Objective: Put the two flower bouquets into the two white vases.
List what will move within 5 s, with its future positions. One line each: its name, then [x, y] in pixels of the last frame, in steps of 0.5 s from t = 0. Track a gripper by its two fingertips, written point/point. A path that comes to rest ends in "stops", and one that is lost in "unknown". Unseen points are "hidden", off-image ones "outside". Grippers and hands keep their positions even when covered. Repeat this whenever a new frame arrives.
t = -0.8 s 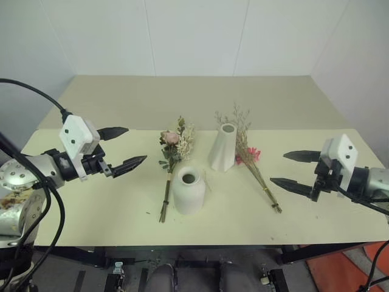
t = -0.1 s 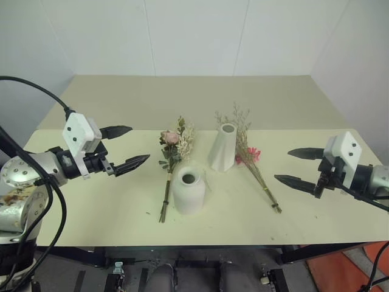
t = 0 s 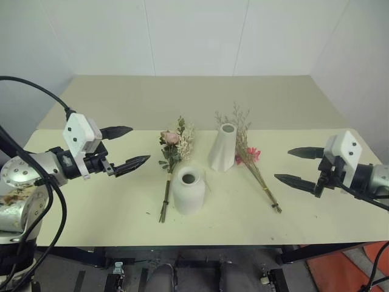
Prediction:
dried bouquet with red flowers: [249, 155] [249, 155] [248, 155] [256, 144] [274, 99] [255, 55] [242, 34] [237, 48] [233, 66] [230, 87] [229, 96]
left gripper: [133, 129]/[151, 156] [153, 123]/[164, 153] [168, 119]/[174, 151] [173, 118]/[179, 150] [176, 116]/[181, 148] [176, 116]/[182, 148] [176, 117]/[182, 147] [175, 117]/[183, 146] [175, 117]/[182, 146] [168, 128]/[177, 152] [172, 153]/[170, 170]
right gripper: [288, 152]/[274, 175] [278, 161]/[264, 177] [268, 172]/[259, 181] [268, 171]/[265, 174] [274, 132]/[272, 134] [246, 93]/[244, 96] [228, 74]/[225, 76] [223, 89]/[221, 91] [221, 106]/[218, 108] [240, 127]/[234, 135] [254, 125]/[248, 140]

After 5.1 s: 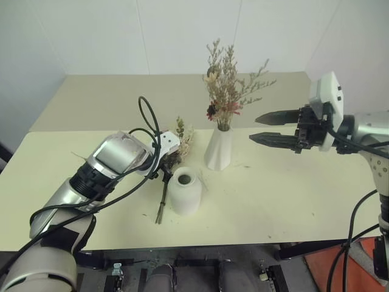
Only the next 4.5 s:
bouquet with pink rose and cream flowers: [170, 161] [170, 157] [172, 88] [178, 26] [191, 45] [200, 61] [203, 73] [208, 84] [209, 101] [210, 117]
left gripper: [174, 159]/[170, 175] [170, 161]/[167, 171] [173, 110]/[172, 117] [187, 61]/[190, 64] [199, 87]/[201, 89] [206, 106]/[209, 108] [205, 119]/[208, 121] [207, 133]/[210, 136] [197, 140]/[203, 153] [186, 147]/[195, 170]
right gripper: [255, 120]/[249, 137] [249, 126]/[244, 143] [263, 136]/[263, 160] [275, 146]/[278, 175] [275, 148]/[277, 177] [274, 148]/[276, 178] [272, 149]/[274, 179] [270, 150]/[272, 181] [270, 148]/[271, 178] [269, 146]/[271, 176]

